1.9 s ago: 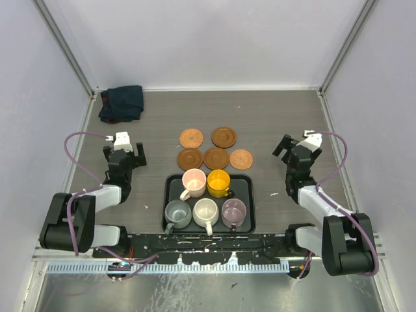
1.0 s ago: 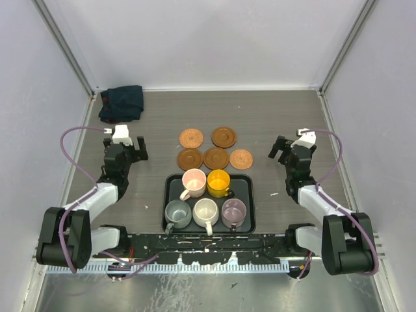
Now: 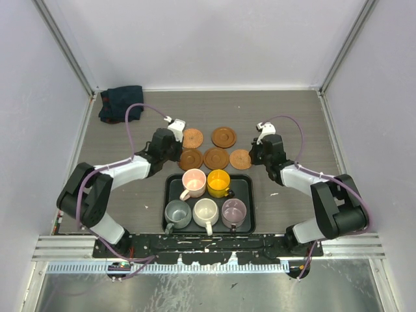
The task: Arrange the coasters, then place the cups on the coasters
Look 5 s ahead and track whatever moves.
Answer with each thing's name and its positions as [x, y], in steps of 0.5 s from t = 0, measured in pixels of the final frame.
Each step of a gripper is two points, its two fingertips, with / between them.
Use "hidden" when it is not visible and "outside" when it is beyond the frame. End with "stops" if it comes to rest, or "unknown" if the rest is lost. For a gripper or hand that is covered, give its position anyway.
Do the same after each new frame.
dark brown wooden coaster: [190, 159] [190, 159] [190, 159] [190, 160] [178, 155] [165, 143] [161, 136] stops
light woven coaster: [241, 159] [241, 159] [241, 159] [242, 153] [253, 145] [257, 136] [257, 130] [260, 128] [263, 129] hidden [263, 129]
robot's left gripper: [180, 150]/[182, 151] [190, 151]/[191, 151] [190, 160]/[191, 160] [187, 158]/[187, 158] [174, 153]/[175, 153] [161, 142]/[161, 142] [163, 132]/[163, 132] [162, 131]/[163, 131] [164, 127]/[164, 127] [155, 124]/[162, 122] [147, 140]/[167, 135]
robot's right gripper: [250, 153]/[250, 153] [239, 153]/[239, 153] [237, 164]/[237, 164] [237, 157]/[237, 157] [250, 150]/[250, 150] [252, 139]/[252, 139] [252, 134]/[252, 134] [255, 133]/[255, 133] [259, 131]/[259, 131] [237, 132]/[237, 132] [214, 159]/[214, 159]

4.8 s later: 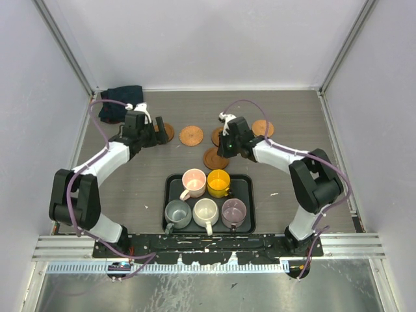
dark brown wooden coaster: [162, 133] [162, 133] [162, 133] [162, 133] [162, 133] [162, 133] [162, 133] [162, 133] [161, 133] [160, 134] [153, 137]
dark brown wooden coaster: [216, 159] [223, 159] [230, 159] [235, 159] [240, 158] [255, 154] [275, 148] [282, 144] stops
robot's left gripper: [149, 141]/[167, 137] [147, 143]/[167, 138] [147, 144]/[167, 140] [148, 144]/[167, 140] [149, 145]/[168, 140] [149, 147]/[168, 142] [150, 142]/[169, 139] [159, 130]/[166, 129] [161, 130]/[169, 129] [156, 132]/[164, 131] [151, 138]/[158, 136]
robot's right gripper: [218, 153]/[219, 153] [208, 162]/[208, 162] [221, 159]/[221, 159] [241, 157]/[241, 157] [240, 156]/[240, 156] [259, 152]/[259, 152] [279, 147]/[279, 147] [283, 139]/[283, 139] [264, 126]/[264, 126] [258, 126]/[258, 126] [251, 132]/[251, 132]

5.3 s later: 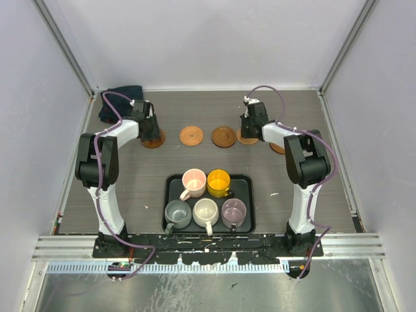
light woven coaster: [191, 136] [191, 136] [191, 136] [191, 136] [190, 136] [189, 136] [183, 136] [180, 137] stops
robot's left gripper: [152, 139]/[160, 137] [154, 139]/[161, 137] [165, 130]/[172, 129] [192, 126]/[199, 126] [191, 134]/[198, 134] [188, 135]/[195, 135] [181, 135]/[188, 135] [179, 136]/[187, 136] [177, 137]/[188, 137] [177, 134]/[191, 134] [177, 128]/[191, 127]
robot's right gripper: [242, 135]/[242, 135] [236, 134]/[236, 134] [235, 134]/[235, 134] [238, 136]/[238, 136] [241, 140]/[241, 140] [250, 136]/[250, 136] [269, 142]/[269, 142] [286, 141]/[286, 141] [281, 144]/[281, 144] [276, 139]/[276, 139] [274, 136]/[274, 136]

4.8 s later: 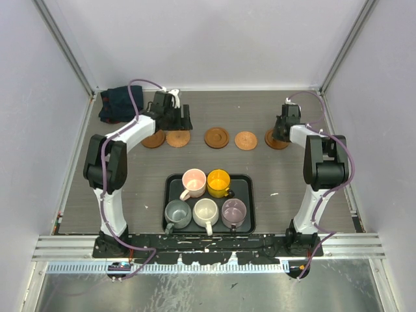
robot's left gripper: [177, 128]/[191, 127] [175, 128]/[190, 128] [175, 131]/[189, 130] [176, 137]/[189, 138] [177, 137]/[190, 137] [179, 137]/[191, 137] [181, 137]/[192, 137] [181, 137]/[193, 137] [183, 120]/[197, 121] [174, 134]/[189, 135] [166, 141]/[181, 141]
robot's right gripper: [274, 137]/[274, 137] [273, 135]/[273, 135] [272, 135]/[272, 135] [259, 131]/[259, 131] [248, 143]/[248, 143] [246, 142]/[246, 142] [246, 140]/[246, 140] [246, 139]/[246, 139] [246, 137]/[246, 137] [235, 138]/[235, 138] [228, 148]/[228, 148]

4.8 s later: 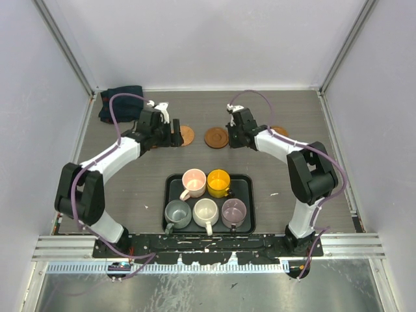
robot's left gripper: [168, 141]/[183, 141] [164, 147]/[180, 146] [164, 147]/[180, 146] [164, 147]/[179, 146] [161, 145]/[177, 144] [147, 139]/[169, 137] [140, 153]/[161, 151] [141, 165]/[163, 163] [152, 174]/[174, 176] [154, 177]/[175, 179] [154, 178]/[175, 180]
robot's right gripper: [230, 144]/[230, 144] [226, 153]/[226, 153] [224, 150]/[224, 150] [222, 148]/[222, 148] [224, 152]/[224, 152] [231, 135]/[245, 133] [251, 143]/[266, 143] [252, 161]/[263, 160] [233, 185]/[245, 181] [225, 195]/[237, 189] [223, 194]/[235, 189]

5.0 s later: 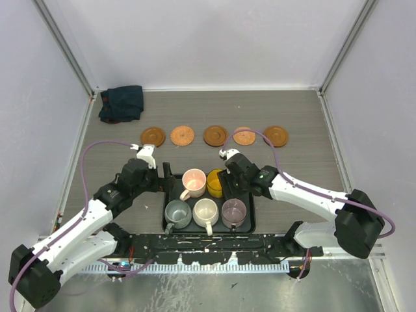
yellow cup: [219, 183] [219, 183] [218, 183] [218, 182] [219, 181] [226, 173] [235, 161] [263, 138] [280, 128] [279, 128] [278, 125]
robot's right gripper: [224, 194]/[235, 189] [225, 196]/[235, 191] [225, 195]/[234, 191] [226, 195]/[230, 193] [226, 195]/[230, 193] [232, 187]/[236, 185] [241, 171]/[244, 170] [270, 143]/[274, 143] [281, 137]/[284, 137] [279, 142]/[282, 142] [278, 136]/[281, 136]

